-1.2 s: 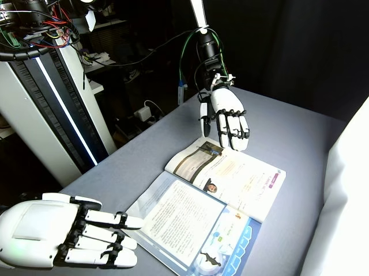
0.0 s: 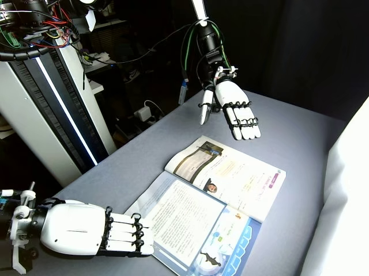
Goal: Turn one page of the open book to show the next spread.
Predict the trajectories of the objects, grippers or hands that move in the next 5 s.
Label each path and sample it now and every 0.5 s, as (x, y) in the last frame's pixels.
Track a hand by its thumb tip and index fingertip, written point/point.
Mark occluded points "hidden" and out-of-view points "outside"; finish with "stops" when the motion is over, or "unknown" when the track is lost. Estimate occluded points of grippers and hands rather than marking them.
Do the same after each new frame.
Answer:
printed book page: (191, 229) (194, 227) (197, 226) (203, 221) (216, 198) (226, 183) (231, 175) (228, 171) (226, 177) stops
left white robot hand: (99, 210)/(152, 224) (105, 207)/(156, 220) (111, 203)/(159, 216) (119, 197)/(165, 210) (140, 182)/(184, 190) (159, 157)/(200, 155) (173, 125)/(210, 113) (171, 98)/(206, 81) (152, 118)/(199, 103) (129, 165)/(183, 163) (116, 192)/(163, 212)
right white robot hand: (202, 124)/(239, 139) (203, 123)/(240, 137) (204, 122)/(240, 135) (205, 121)/(242, 133) (207, 117)/(244, 128) (215, 115)/(247, 124) (222, 115)/(249, 122) (215, 114)/(250, 122) (215, 115)/(249, 120) (211, 117)/(245, 124) (199, 126)/(233, 139)

